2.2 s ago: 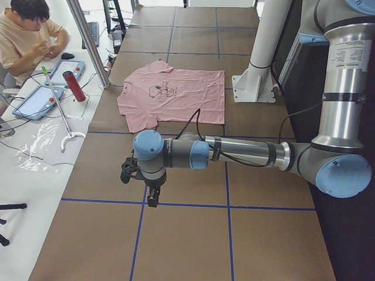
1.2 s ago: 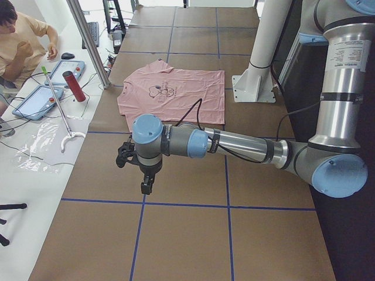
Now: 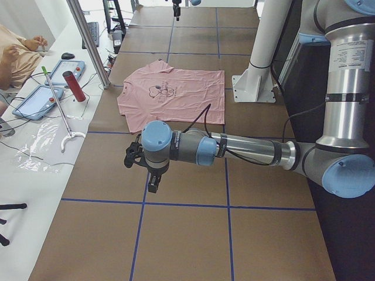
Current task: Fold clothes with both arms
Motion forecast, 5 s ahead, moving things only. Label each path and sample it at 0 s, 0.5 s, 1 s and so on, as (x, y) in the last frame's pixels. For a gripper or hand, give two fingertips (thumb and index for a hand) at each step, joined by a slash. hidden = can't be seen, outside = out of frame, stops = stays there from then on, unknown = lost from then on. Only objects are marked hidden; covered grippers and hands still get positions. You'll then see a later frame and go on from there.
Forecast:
hand on the right: (42, 43)/(46, 45) (36, 44)/(40, 48) (30, 45)/(33, 50) (27, 46)/(30, 52) (26, 45)/(29, 51) (25, 44)/(22, 43) (25, 44)/(21, 42) (23, 43)/(18, 42) (21, 42)/(15, 41) stops
robot's left gripper: (155, 188)/(162, 167) (155, 185)/(162, 165) (154, 183)/(162, 163) (154, 179)/(162, 158) (154, 176)/(162, 156) (158, 175)/(166, 155) (158, 171)/(166, 151) (158, 167)/(167, 147) (156, 162)/(164, 142) (143, 145)/(148, 127) (137, 131)/(139, 117)
robot's right gripper: (178, 22)/(176, 18) (165, 41)/(166, 37) (160, 57)/(164, 53) (159, 62)/(163, 58) (158, 62)/(161, 59) (159, 63)/(159, 62) (157, 63)/(157, 63) (154, 69)/(154, 69) (151, 76)/(154, 74) (151, 72)/(157, 68) (161, 52)/(167, 50)

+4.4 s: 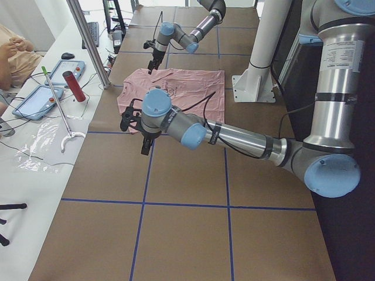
robot's left gripper: (145, 149)/(151, 130) (139, 132)/(141, 117) (131, 132)/(133, 120) (131, 136)/(133, 127) (131, 135)/(133, 128) (132, 130)/(132, 130) (133, 114)/(133, 114) (137, 104)/(137, 104) (136, 102)/(136, 101) (143, 101)/(144, 93) (151, 105)/(152, 94)
robot's right gripper: (150, 74)/(156, 70) (160, 54)/(166, 52) (164, 48)/(169, 46) (165, 46)/(170, 44) (165, 46)/(170, 44) (165, 46)/(170, 44) (165, 46)/(170, 44) (165, 47)/(170, 45) (165, 48)/(170, 47) (172, 55)/(177, 53) (201, 67)/(205, 62)

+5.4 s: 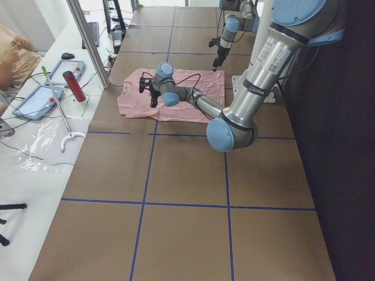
robot's left gripper: (152, 107)/(152, 96) (152, 107)/(152, 97) (152, 107)/(153, 96) (152, 107)/(153, 96) (152, 107)/(153, 96) (155, 104)/(155, 93) (186, 110)/(184, 99) (212, 122)/(209, 113) (218, 124)/(215, 117) (222, 126)/(219, 119) (222, 123)/(222, 122)
robot's right gripper: (215, 72)/(220, 67) (220, 73)/(224, 70) (221, 74)/(225, 71) (221, 74)/(225, 71) (222, 73)/(224, 72) (222, 71)/(223, 71) stops

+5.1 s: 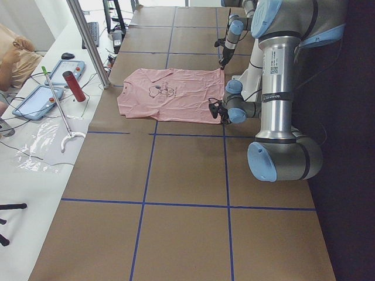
pink t-shirt: (172, 95) (174, 94) (176, 93) (173, 92) (167, 93) (160, 94) (159, 94) stops
robot's left gripper: (222, 123)/(222, 122) (228, 118)/(228, 118) (233, 106)/(232, 106) (209, 93)/(209, 93) (171, 101)/(171, 101) (148, 105)/(148, 105) (138, 108)/(138, 107) (136, 111)/(135, 111) (134, 113)/(134, 112) (135, 114)/(135, 113) (138, 118)/(137, 115)
robot's right gripper: (222, 70)/(222, 70) (223, 66)/(223, 66) (225, 59)/(225, 59) (206, 59)/(206, 59) (177, 61)/(177, 61) (157, 61)/(157, 61) (149, 60)/(149, 60) (145, 63)/(145, 62) (146, 64)/(146, 64) stops

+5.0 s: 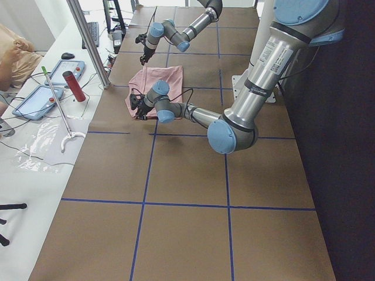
pink t-shirt: (156, 94) (156, 94) (156, 94) (156, 94) (158, 93) (173, 86) (187, 80) (200, 74) (202, 75) stops
robot's left gripper: (138, 118)/(137, 115) (140, 118)/(140, 113) (141, 113)/(141, 108) (142, 111)/(141, 107) (142, 109)/(141, 105) (142, 108)/(141, 103) (143, 104)/(142, 98) (148, 97)/(147, 90) (156, 89)/(154, 79) (185, 93)/(179, 80) (198, 93)/(193, 83)
robot's right gripper: (144, 65)/(146, 63) (166, 67)/(171, 65) (181, 66)/(186, 64) (177, 68)/(183, 66) (176, 69)/(181, 67) (180, 66)/(180, 66) (203, 56)/(203, 56) (233, 50)/(233, 49) (225, 55)/(229, 52) (194, 48)/(202, 46) (180, 45)/(187, 44)

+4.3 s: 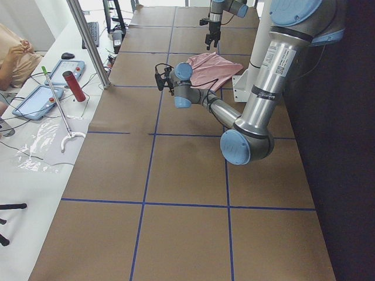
pink t-shirt: (203, 75) (203, 75) (203, 75) (203, 75) (203, 75) (203, 75) (203, 75) (203, 75) (203, 75) (199, 78) (190, 84)
robot's left gripper: (170, 91)/(166, 77) (196, 95)/(190, 84) (199, 92)/(194, 82) (201, 96)/(196, 87) (203, 102)/(198, 94) (202, 102)/(197, 96) (201, 103)/(196, 97) (200, 104)/(197, 99) (199, 102)/(198, 101) (191, 100)/(191, 99) (156, 100)/(156, 99)
robot's right gripper: (208, 51)/(215, 48) (183, 46)/(190, 45) (179, 44)/(186, 43) (180, 43)/(187, 42) (179, 43)/(186, 42) (179, 43)/(186, 42) stops

